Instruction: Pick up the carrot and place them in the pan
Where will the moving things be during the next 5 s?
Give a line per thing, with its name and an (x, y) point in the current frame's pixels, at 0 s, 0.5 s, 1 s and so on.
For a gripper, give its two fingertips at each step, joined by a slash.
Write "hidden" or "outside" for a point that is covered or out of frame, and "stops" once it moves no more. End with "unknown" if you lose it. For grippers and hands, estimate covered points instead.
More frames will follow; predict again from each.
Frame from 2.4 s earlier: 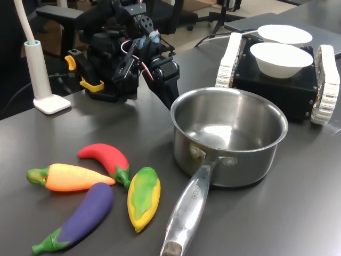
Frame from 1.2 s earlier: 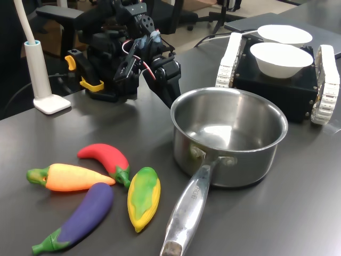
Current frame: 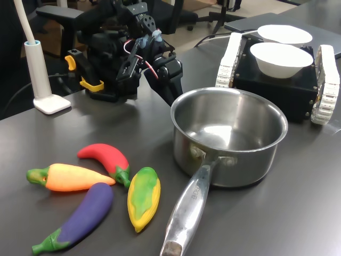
black robot gripper: (178, 111)/(181, 109) (176, 103)/(179, 101) (173, 88)/(176, 86) (166, 76)/(168, 74) (157, 68)/(159, 67) (148, 64)/(150, 64) (140, 63)/(141, 63) (121, 68)/(122, 68) (114, 71)/(114, 72) (105, 82)/(99, 78) (95, 96)/(81, 86)

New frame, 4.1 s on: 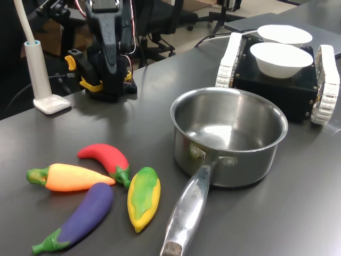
black robot gripper: (113, 71)/(113, 72) (103, 85)/(95, 80) (93, 99)/(78, 88) (91, 115)/(74, 108) (89, 123)/(69, 120) (81, 128)/(57, 127) (76, 137)/(47, 140) (72, 145)/(46, 151) (67, 150)/(45, 161) (64, 157)/(45, 172) (69, 164)/(58, 181)

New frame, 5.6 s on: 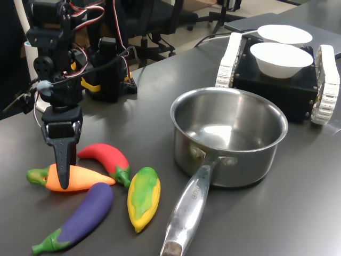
orange toy carrot: (68, 178) (68, 178) (68, 178) (70, 176) (72, 173) (72, 170) (70, 162) (66, 143) (65, 116) (64, 89) (86, 45)
black robot gripper: (72, 169)/(64, 188) (72, 171)/(66, 193) (72, 172)/(65, 194) (72, 171)/(66, 193) (72, 170)/(69, 185) (72, 168)/(71, 177) (71, 161)/(70, 168) (68, 141)/(66, 148) (66, 115)/(64, 122) (64, 89)/(62, 95) outside

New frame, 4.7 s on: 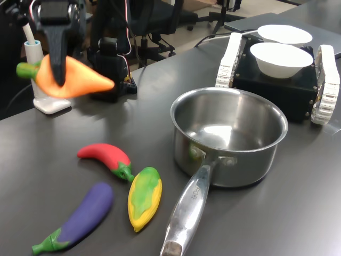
orange toy carrot: (64, 78) (101, 22) hidden (206, 12) (212, 38) (219, 65) (221, 77) (221, 83) (221, 91) (225, 117) (229, 142)
black robot gripper: (63, 78)/(61, 85) outside outside (199, 19)/(204, 21) (206, 43)/(211, 45) (215, 70)/(219, 72) (217, 82)/(221, 84) (217, 87)/(225, 87) (216, 90)/(231, 83) (219, 87)/(238, 64) (221, 83)/(245, 45)

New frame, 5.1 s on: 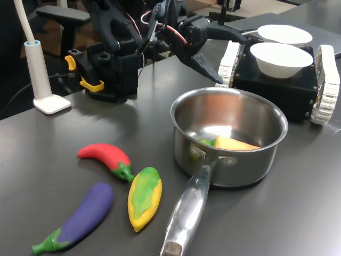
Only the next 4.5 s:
black robot gripper: (222, 83)/(247, 41) (213, 62)/(231, 32) (205, 40)/(216, 22) (197, 19)/(200, 13) (192, 34)/(195, 31) (187, 76)/(190, 74) (184, 94)/(187, 92) (183, 104)/(186, 102) (182, 106)/(185, 104) (181, 107)/(184, 105)

